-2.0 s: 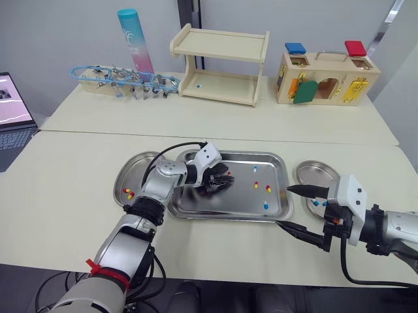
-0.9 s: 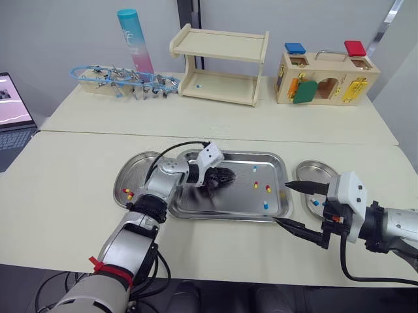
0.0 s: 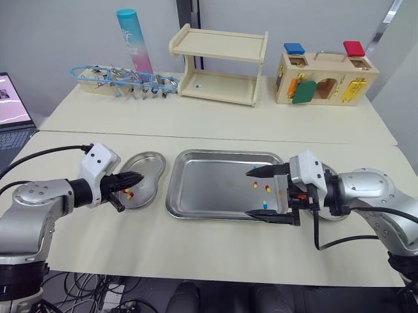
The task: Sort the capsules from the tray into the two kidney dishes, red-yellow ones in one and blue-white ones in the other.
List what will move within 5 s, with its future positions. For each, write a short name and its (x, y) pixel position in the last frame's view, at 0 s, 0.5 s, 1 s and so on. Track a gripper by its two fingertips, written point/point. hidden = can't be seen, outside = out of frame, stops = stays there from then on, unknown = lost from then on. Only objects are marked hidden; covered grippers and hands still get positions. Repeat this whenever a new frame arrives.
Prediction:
red-yellow capsule: hidden (136, 186) (151, 182) (155, 181) (153, 182) stops
left gripper: (142, 174)/(144, 177) (123, 164)/(138, 175) (115, 159)/(137, 173) (59, 170)/(87, 185) (42, 186)/(71, 200) (38, 201)/(66, 215) (34, 217)/(62, 230) (30, 215)/(59, 228) (33, 212)/(61, 225) (59, 203)/(83, 221) (127, 196)/(142, 225)
right gripper: (246, 174)/(244, 213) (243, 173)/(242, 211) (244, 175)/(243, 211) (304, 168)/(298, 202) (339, 175)/(331, 206) (364, 184)/(355, 213) (389, 194)/(379, 221) (383, 194)/(375, 222) (381, 193)/(373, 221) (364, 190)/(356, 217) (309, 192)/(304, 211)

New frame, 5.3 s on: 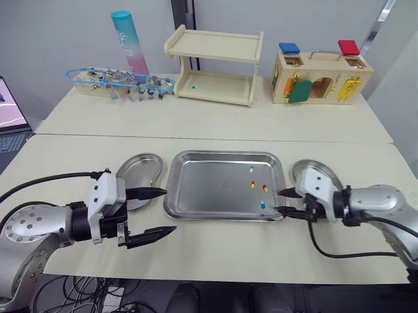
blue-white capsule: (263, 205) (263, 204) (264, 204) (264, 204) (265, 203) (263, 202) (278, 194) (313, 201) (326, 207) (325, 209) (323, 209)
left gripper: (167, 192)/(177, 227) (175, 190)/(184, 226) (182, 189)/(191, 226) (186, 187)/(195, 223) (189, 184)/(198, 221) (191, 185)/(200, 222) (203, 180)/(210, 219) (216, 178)/(219, 221) (181, 170)/(190, 203) (91, 188)/(113, 205) (42, 211)/(70, 221)
right gripper: (276, 193)/(273, 208) (271, 196)/(268, 208) (266, 198)/(263, 208) (264, 200)/(262, 207) (265, 201)/(263, 206) (264, 200)/(263, 204) (279, 189)/(277, 194) (318, 188)/(312, 195) (339, 174)/(327, 193) (365, 180)/(351, 206) (384, 196)/(370, 221)

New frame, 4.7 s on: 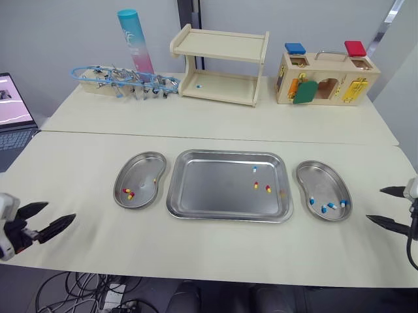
left gripper: (49, 203)/(76, 215) (37, 216)/(66, 226) (100, 176)/(119, 195) (175, 156)/(190, 180) (239, 168)/(247, 193) (255, 177)/(261, 193) (259, 178)/(265, 194) (260, 181)/(263, 189) (251, 176)/(252, 181) (211, 158)/(213, 162) (142, 169)/(144, 172)
right gripper: (379, 190)/(366, 216) (387, 200)/(373, 225) (377, 200)/(364, 227) (341, 188)/(328, 218) (328, 191)/(316, 222) (323, 194)/(309, 225) (323, 196)/(308, 227) (322, 195)/(308, 226) (318, 189)/(304, 221) (302, 183)/(291, 216) (259, 178)/(258, 217)

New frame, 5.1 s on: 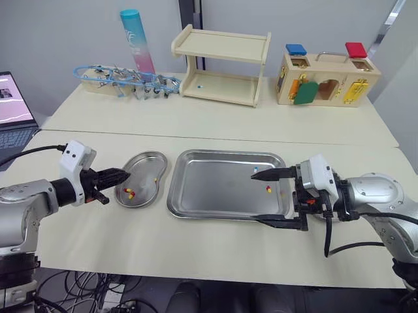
red-yellow capsule: hidden (136, 179) (146, 175) stops
left gripper: (128, 171)/(131, 174) (120, 160)/(138, 170) (68, 158)/(95, 167) (30, 180)/(62, 186) (27, 198)/(60, 203) (30, 193)/(62, 200) (70, 191)/(97, 207) (121, 191)/(140, 217) (171, 190)/(183, 228) (175, 190)/(186, 227) (180, 188)/(191, 226)
right gripper: (250, 177)/(251, 217) (249, 183)/(248, 223) (275, 176)/(271, 212) (337, 183)/(325, 211) (377, 199)/(360, 221) (377, 195)/(360, 218) (342, 186)/(327, 205) (299, 177)/(287, 190) (255, 168)/(248, 175) (255, 167)/(250, 172) (256, 166)/(253, 170)

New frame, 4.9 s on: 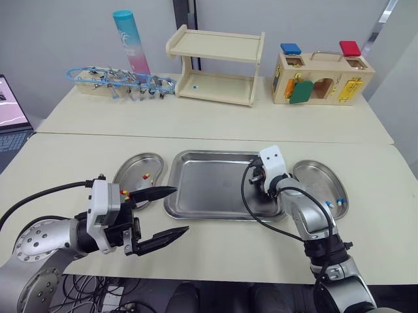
blue-white capsule: hidden (264, 170) (314, 188) (325, 194) (323, 197) (322, 201) stops
left gripper: (178, 189)/(189, 226) (189, 184)/(198, 224) (212, 180)/(216, 225) (220, 176)/(223, 219) (222, 173)/(227, 213) (220, 177)/(226, 215) (213, 189)/(222, 224) (199, 194)/(210, 225) (150, 200)/(166, 223) (77, 206)/(101, 219) (53, 218)/(78, 228)
right gripper: (255, 166)/(251, 170) (263, 168)/(261, 172) (315, 187)/(313, 190) (326, 193)/(324, 196) (330, 190)/(325, 196) (354, 177)/(334, 193) (365, 187)/(347, 206) (376, 197)/(357, 218) (382, 198)/(362, 220) (383, 193)/(366, 216) (393, 196)/(377, 219)

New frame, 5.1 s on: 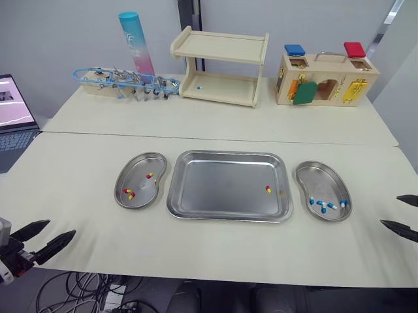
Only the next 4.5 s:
red-yellow capsule: (268, 189) (268, 189) (268, 189) (268, 189) (269, 189) (269, 189) (268, 189) (270, 190) (273, 193) (265, 180)
left gripper: (50, 220)/(76, 230) (76, 212)/(99, 226) (103, 203)/(122, 222) (141, 192)/(157, 214) (197, 175)/(208, 201) (235, 172)/(244, 195) (262, 177)/(269, 192) (271, 183)/(275, 193) (275, 189)/(277, 196) (265, 176)/(268, 183)
right gripper: (396, 197)/(380, 220) (394, 197)/(378, 220) (392, 197)/(375, 220) (375, 201)/(359, 226) (337, 211)/(321, 240) (321, 220)/(306, 251) (321, 230)/(306, 260) (320, 226)/(304, 256) (319, 220)/(301, 249) (315, 209)/(298, 238)

